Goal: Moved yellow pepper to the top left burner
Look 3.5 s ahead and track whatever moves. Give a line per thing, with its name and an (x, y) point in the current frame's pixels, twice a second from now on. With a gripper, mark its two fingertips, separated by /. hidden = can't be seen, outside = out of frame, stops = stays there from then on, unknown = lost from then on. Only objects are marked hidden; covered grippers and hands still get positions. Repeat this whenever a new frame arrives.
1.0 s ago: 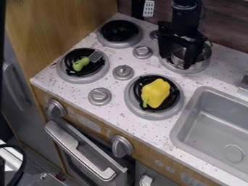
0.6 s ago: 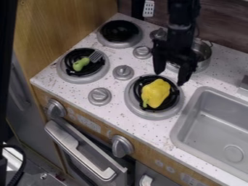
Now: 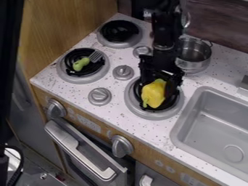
yellow toy bell pepper: (155, 93) (151, 90) (139, 70) (128, 52) (118, 41) (114, 37) (115, 41) (116, 45)
black robot gripper: (145, 88)/(167, 98) (142, 88)/(163, 98) (131, 68)/(150, 76) (120, 50)/(138, 57) (109, 40)/(129, 45) (105, 35)/(125, 41) (104, 33)/(126, 39) (104, 30)/(126, 36)

